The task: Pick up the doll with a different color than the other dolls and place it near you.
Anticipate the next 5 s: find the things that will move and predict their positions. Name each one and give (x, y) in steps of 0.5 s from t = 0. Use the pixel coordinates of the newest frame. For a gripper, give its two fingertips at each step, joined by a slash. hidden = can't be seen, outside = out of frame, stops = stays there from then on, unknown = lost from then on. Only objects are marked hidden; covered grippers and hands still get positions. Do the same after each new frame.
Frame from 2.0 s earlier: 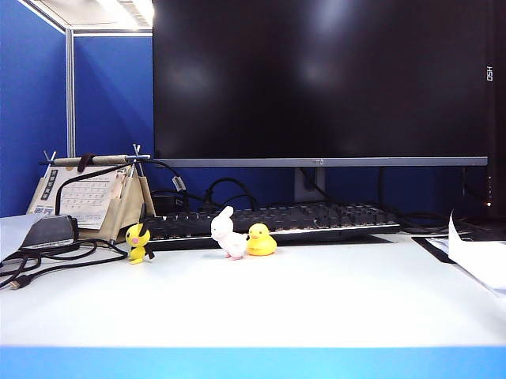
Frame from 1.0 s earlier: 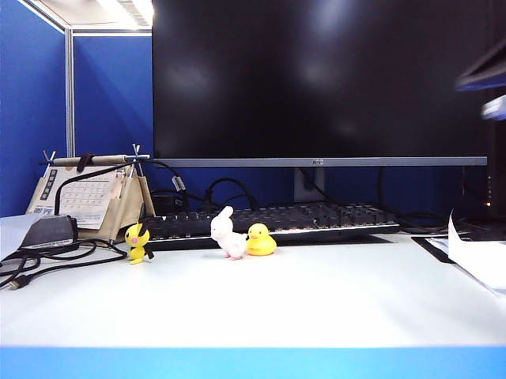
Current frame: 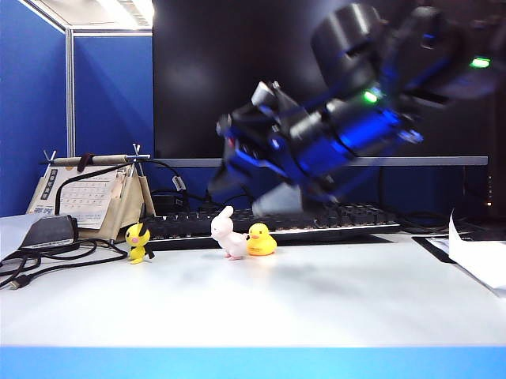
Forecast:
white rabbit doll: (229, 235) (229, 235) (229, 235) (223, 233) (225, 234) (228, 233) (227, 234) (222, 232) (221, 231) (219, 232) (217, 229)
robot's right gripper: (213, 190)/(254, 210) (210, 218)/(249, 236) (205, 243)/(244, 261) (192, 232)/(229, 249) (199, 241)/(236, 257) (210, 231)/(245, 247) (203, 234)/(238, 250) (208, 236)/(230, 246) (204, 224)/(228, 235) (201, 237)/(222, 247) (202, 239)/(217, 246)

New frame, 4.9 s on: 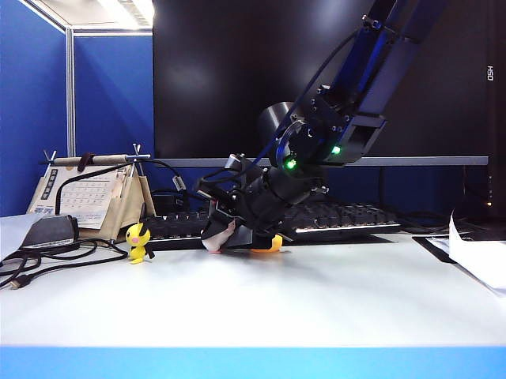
white rabbit doll: (219, 232) (211, 217) (209, 210) (231, 208) (251, 235) (242, 248) (239, 262) (249, 272) (252, 273) (264, 270) (280, 278)
robot's right gripper: (204, 239)/(219, 246) (196, 224)/(211, 232) (194, 210)/(208, 218) (217, 212)/(230, 219) (236, 234)/(250, 242) (217, 276)/(235, 283) (220, 270)/(238, 277) (226, 281)/(247, 289) (216, 268)/(253, 285) (240, 225)/(285, 252) (245, 171)/(263, 185)

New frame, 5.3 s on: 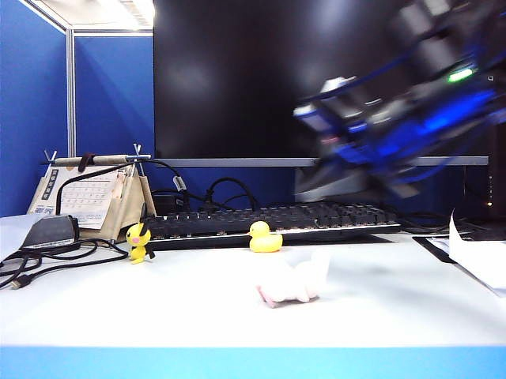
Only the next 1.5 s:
robot's right gripper: (296, 190)/(303, 194) (396, 207)/(405, 212) (481, 260)/(491, 264) outside

